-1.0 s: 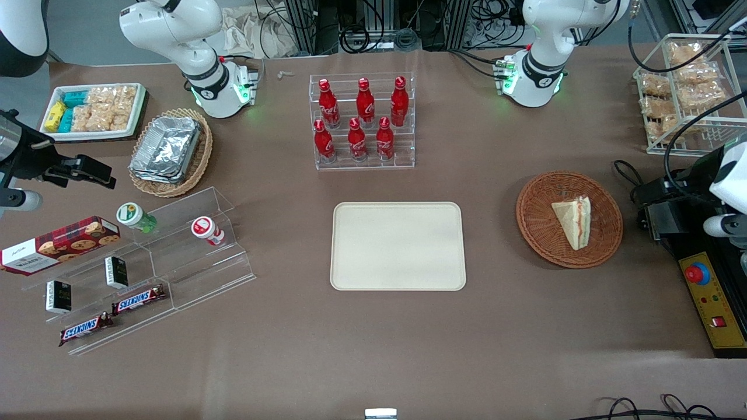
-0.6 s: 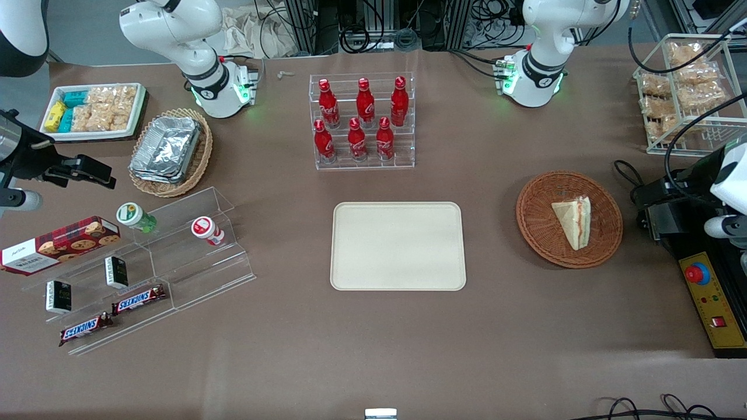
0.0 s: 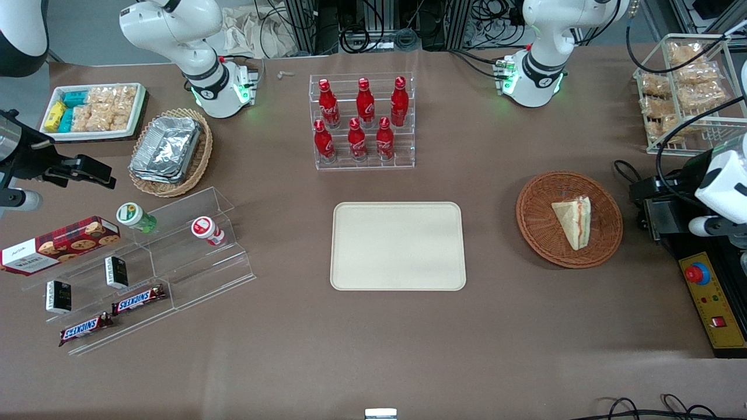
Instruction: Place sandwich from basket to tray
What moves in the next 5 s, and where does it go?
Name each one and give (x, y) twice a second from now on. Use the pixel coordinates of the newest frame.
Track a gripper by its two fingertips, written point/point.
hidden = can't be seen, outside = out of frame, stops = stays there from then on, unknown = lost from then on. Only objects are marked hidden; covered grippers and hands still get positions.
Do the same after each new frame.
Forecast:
triangular sandwich: (573, 220) (573, 220) (573, 220) (573, 220) (573, 220) (574, 221) (576, 221) (588, 220) (597, 221) (564, 216) (503, 219)
gripper: (632, 198)/(678, 194) (615, 186)/(655, 180) (589, 197)/(623, 190) (574, 211)/(604, 199) (568, 212)/(597, 199) (563, 213)/(590, 201) (570, 213)/(580, 207) (586, 208)/(592, 205) (597, 209)/(604, 205) (569, 202)/(577, 200) (504, 204)/(512, 202)

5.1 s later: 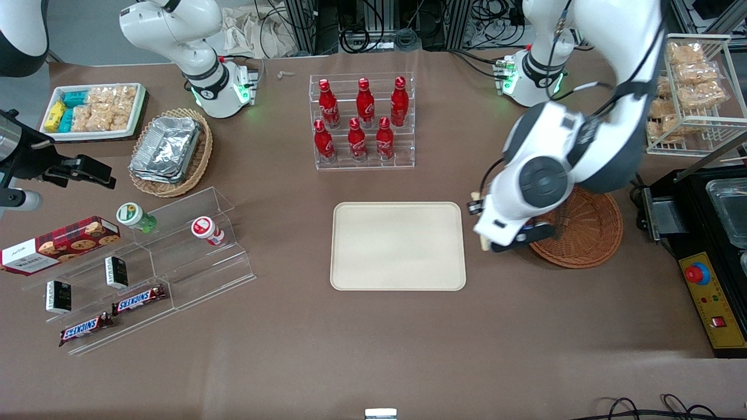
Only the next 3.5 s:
triangular sandwich: (487, 220) hidden hidden hidden (444, 243) stops
gripper: (489, 206)/(495, 204) (445, 219)/(451, 218) (444, 229)/(449, 227) (436, 236)/(459, 230) (476, 249)/(510, 237) (563, 243)/(603, 229) (619, 229)/(662, 219) (638, 221)/(685, 217)

